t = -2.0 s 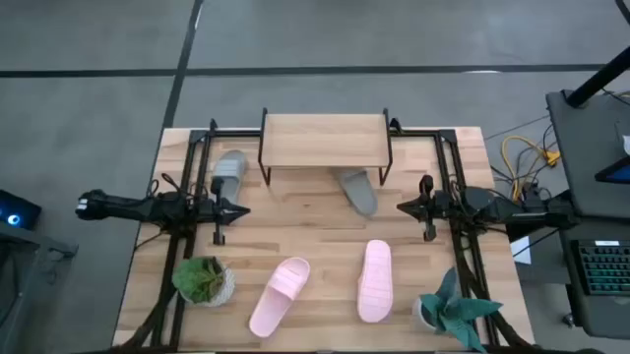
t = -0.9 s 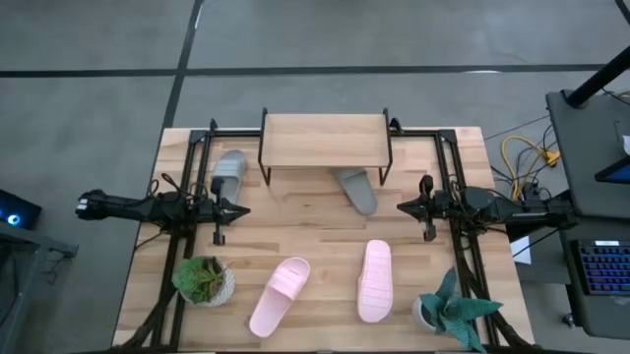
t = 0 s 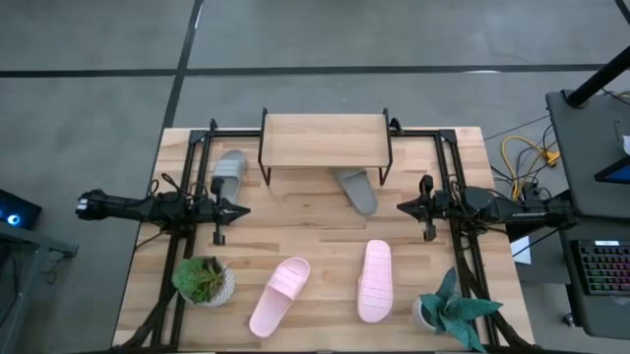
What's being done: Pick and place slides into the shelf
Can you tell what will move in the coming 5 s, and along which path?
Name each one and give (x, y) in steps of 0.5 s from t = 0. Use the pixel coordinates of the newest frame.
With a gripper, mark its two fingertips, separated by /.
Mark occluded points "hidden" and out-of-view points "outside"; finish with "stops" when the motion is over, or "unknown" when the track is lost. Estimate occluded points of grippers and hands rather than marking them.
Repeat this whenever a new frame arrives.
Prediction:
robot's left gripper: (251, 213)/(251, 213) (251, 213)/(251, 213) (251, 213)/(251, 213) (251, 213)/(251, 213) (251, 213)/(251, 213) (251, 211)/(251, 211) (248, 204)/(249, 205) (256, 189)/(258, 203) (293, 224)/(291, 239) (296, 253)/(295, 268) (289, 291)/(288, 306)
robot's right gripper: (397, 206)/(397, 206) (397, 206)/(397, 206) (397, 206)/(397, 206) (397, 206)/(397, 206) (397, 206)/(397, 206) (397, 205)/(397, 205) (399, 202)/(399, 201) (401, 190)/(402, 185) (401, 190)/(402, 185) stops

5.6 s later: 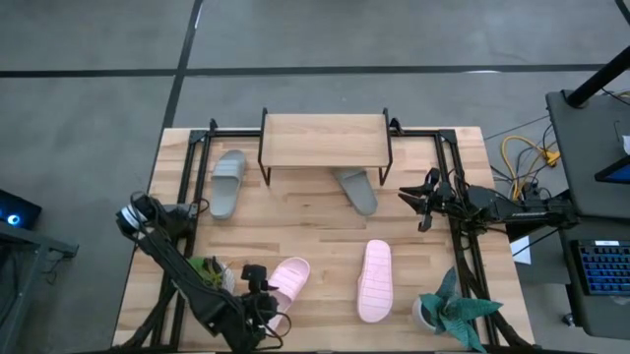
pink slide sandal: (280, 297) (280, 296) (280, 295) (284, 288) (294, 264) (302, 239) (301, 218) (301, 198) (299, 174) (292, 152) (285, 139)
robot's left gripper: (278, 290)/(278, 304) (281, 277)/(281, 290) (280, 274)/(281, 286) (284, 274)/(284, 275) (297, 249)/(297, 249) (295, 214)/(295, 214) (295, 195)/(295, 195) (294, 177)/(294, 177) (294, 153)/(294, 153) (286, 132)/(286, 132) (277, 119)/(277, 119)

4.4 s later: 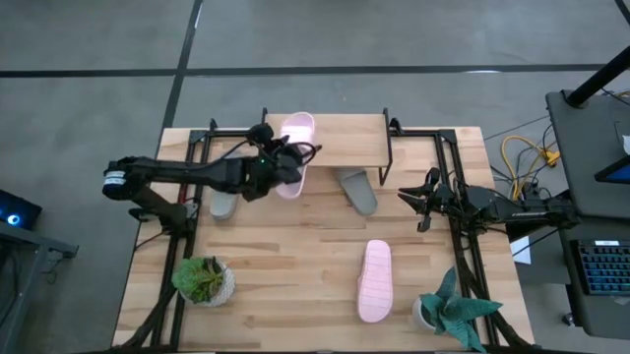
pink slide sandal: (293, 155) (285, 141) (282, 133) stops
robot's left gripper: (288, 135)/(288, 135) (279, 121)/(279, 121) (274, 113)/(274, 113) (274, 110)/(274, 110) (273, 114)/(273, 114) (273, 113)/(273, 113) (272, 116)/(272, 116) (273, 113)/(276, 118) (279, 114)/(285, 125) stops

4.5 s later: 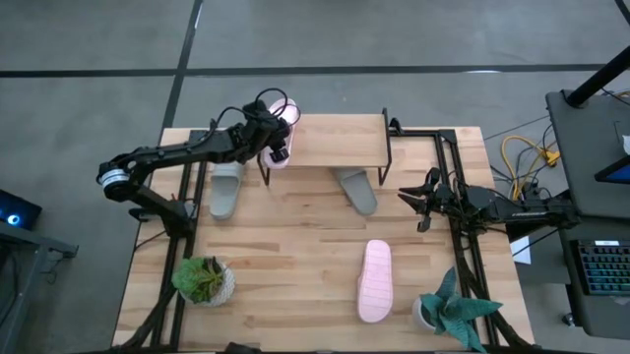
robot's left gripper: (278, 116)/(283, 128) (277, 114)/(284, 126) (297, 144)/(301, 159) (308, 180)/(310, 195) (321, 201)/(321, 216) (314, 193)/(315, 208) (305, 188)/(306, 203) (299, 188)/(300, 202) (286, 179)/(289, 193) (282, 177)/(286, 191) (279, 178)/(283, 192)
robot's right gripper: (398, 193)/(399, 190) (398, 193)/(399, 190) (398, 193)/(399, 190) (397, 203)/(397, 199) (397, 202)/(397, 197) (403, 202)/(403, 196) (398, 201)/(397, 187) (384, 229)/(378, 215) (380, 260)/(373, 246) (381, 291)/(373, 278) (383, 313)/(372, 295)

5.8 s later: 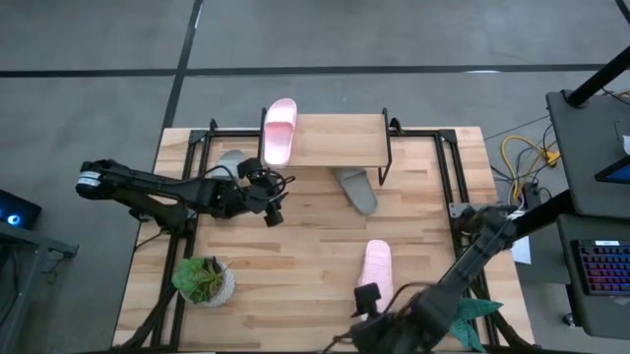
pink slide sandal: (375, 281) (375, 281) (375, 281) (375, 280) (375, 278) (375, 276) (372, 277) (363, 283) (356, 284) (353, 280) (354, 275)
robot's left gripper: (282, 177)/(287, 190) (282, 178)/(288, 191) (282, 178)/(288, 191) (282, 178)/(288, 191) (282, 179)/(287, 193) (280, 181)/(286, 194) (282, 181)/(288, 194) (282, 181)/(288, 194) (282, 181)/(288, 194) (289, 186)/(293, 200) (301, 204)/(305, 215)
robot's right gripper: (359, 342)/(353, 320) (363, 336)/(360, 316) (371, 332)/(369, 314) (375, 319)/(374, 303) (372, 314)/(372, 299) (374, 310)/(374, 302) (375, 309)/(375, 306) (362, 311)/(362, 309) (364, 296)/(364, 294) (372, 283)/(372, 281) (375, 280)/(375, 277)

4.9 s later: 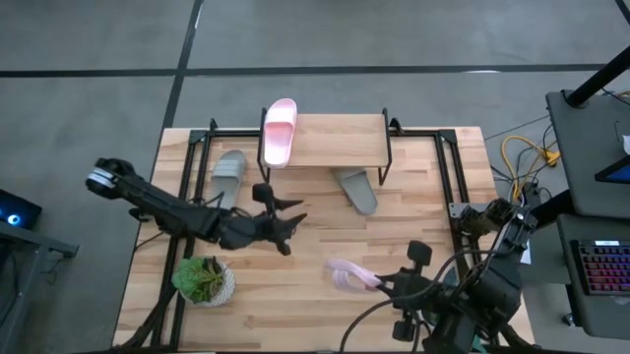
pink slide sandal: (353, 276) (354, 263) (353, 248) (354, 250) (354, 252) (351, 252) (345, 251) (338, 246) (334, 223) (339, 196) (319, 151)
robot's left gripper: (303, 201)/(306, 213) (300, 229)/(305, 237) (324, 259)/(327, 262) (330, 256)/(333, 257) (335, 247)/(338, 248) (339, 254)/(343, 254) (341, 254)/(342, 254) (337, 242)/(337, 242) (325, 214)/(325, 214) (338, 191)/(338, 191) (305, 125)/(305, 125)
robot's right gripper: (374, 281)/(375, 278) (380, 261)/(380, 259) (375, 253)/(376, 250) (375, 253)/(376, 251) (375, 254)/(376, 252) (375, 253)/(375, 251) (373, 251)/(373, 249) (373, 250)/(375, 243) (384, 230)/(386, 223) (392, 245)/(394, 238) (400, 268)/(402, 262)

